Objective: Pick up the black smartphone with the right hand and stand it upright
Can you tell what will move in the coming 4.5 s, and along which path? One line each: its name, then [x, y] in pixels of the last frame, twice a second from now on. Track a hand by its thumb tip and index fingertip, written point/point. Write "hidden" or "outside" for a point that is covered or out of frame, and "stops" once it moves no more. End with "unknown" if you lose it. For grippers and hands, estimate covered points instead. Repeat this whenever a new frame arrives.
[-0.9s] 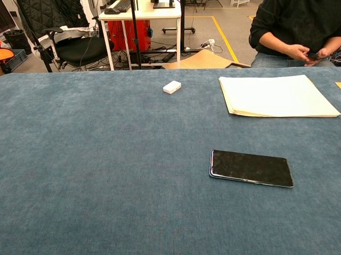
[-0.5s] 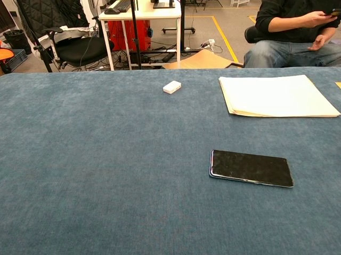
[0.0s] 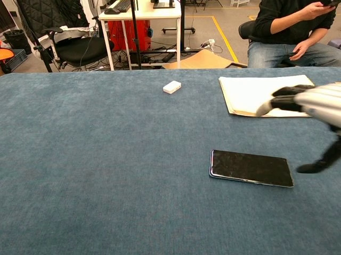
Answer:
black smartphone with blue back: [251, 168] [251, 168] [251, 168] [251, 168] [252, 168] [243, 161] [221, 141] [208, 132] [204, 142] [203, 159]
robot hand: [298, 170]/[258, 114] [254, 173]/[217, 134] [250, 179]/[214, 143] [247, 185]/[212, 148] [245, 187]/[212, 150] [234, 177]/[206, 139] [212, 149]/[194, 107] [203, 123]/[200, 90] [207, 126]/[213, 110] [208, 140]/[208, 117]
human hand on the left: [322, 4]/[335, 7] [315, 0]/[327, 0] [318, 0]/[329, 0] stops
human hand on the right: [294, 52]/[290, 58] [279, 62]/[278, 67] stops

